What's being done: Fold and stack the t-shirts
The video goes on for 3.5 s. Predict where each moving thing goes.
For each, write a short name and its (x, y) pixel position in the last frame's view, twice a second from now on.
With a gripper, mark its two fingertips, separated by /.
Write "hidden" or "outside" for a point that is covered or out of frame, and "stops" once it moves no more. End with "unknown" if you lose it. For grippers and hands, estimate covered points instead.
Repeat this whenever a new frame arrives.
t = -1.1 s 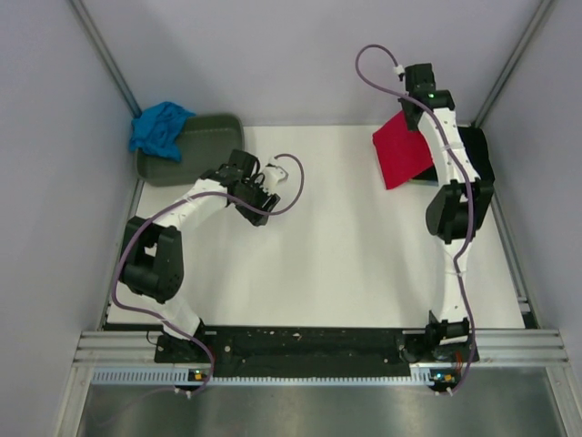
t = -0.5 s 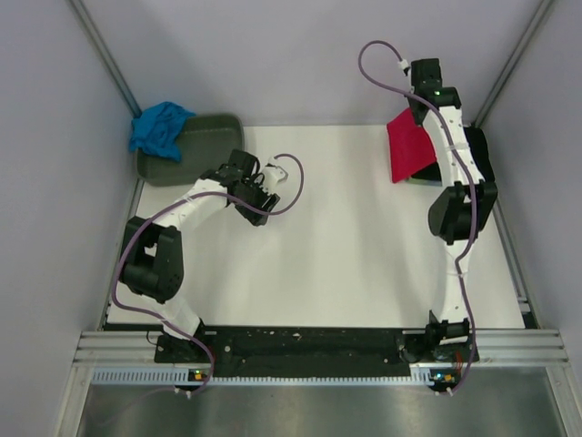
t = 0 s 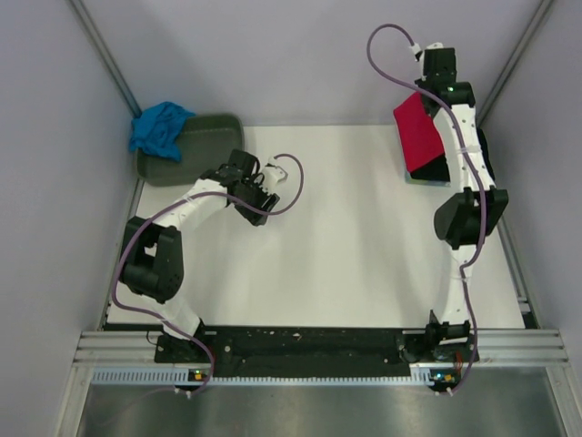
red folded t-shirt: (424, 131) (436, 135) (441, 143) (443, 146) stops
robot's left gripper: (254, 211)/(265, 222) (252, 210)/(263, 222) (248, 207)/(259, 218) (245, 205)/(256, 217) (232, 211)/(246, 224) (215, 220)/(241, 230) (207, 208)/(236, 214) (206, 208)/(235, 213)
robot's right gripper: (442, 105)/(443, 105) (463, 111)/(464, 111) (470, 128)/(490, 124) (458, 119)/(493, 112) (399, 179)/(431, 175) (392, 215)/(422, 212) stops

